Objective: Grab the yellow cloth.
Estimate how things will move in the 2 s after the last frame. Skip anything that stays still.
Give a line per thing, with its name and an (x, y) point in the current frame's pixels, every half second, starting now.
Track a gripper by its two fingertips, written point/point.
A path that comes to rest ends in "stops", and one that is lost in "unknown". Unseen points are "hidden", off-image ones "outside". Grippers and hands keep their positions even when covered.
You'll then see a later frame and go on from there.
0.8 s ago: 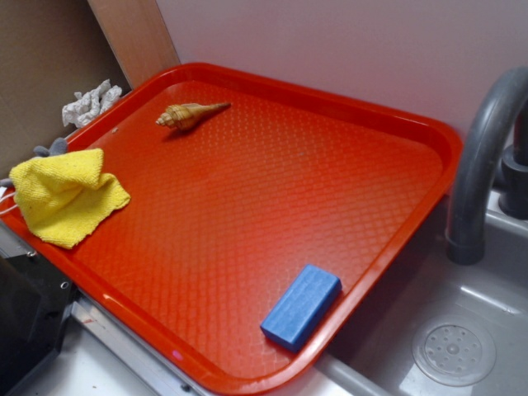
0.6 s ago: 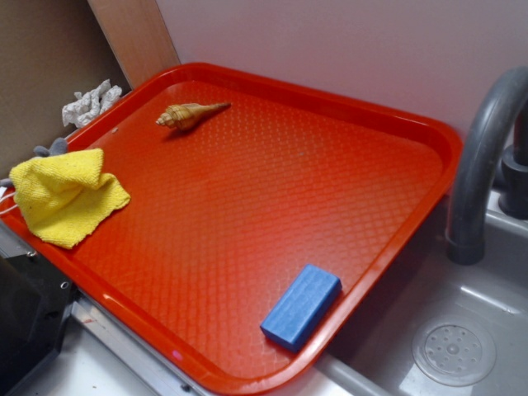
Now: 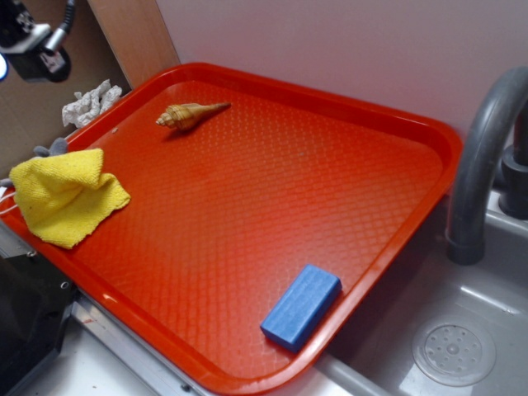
yellow cloth: (67, 196) (67, 197) (70, 206) (71, 192) (60, 112)
robot's right gripper: (1, 70)/(51, 72) (54, 158)/(104, 161) (58, 198)/(99, 207) (65, 195)/(83, 200) (44, 125)/(56, 128)

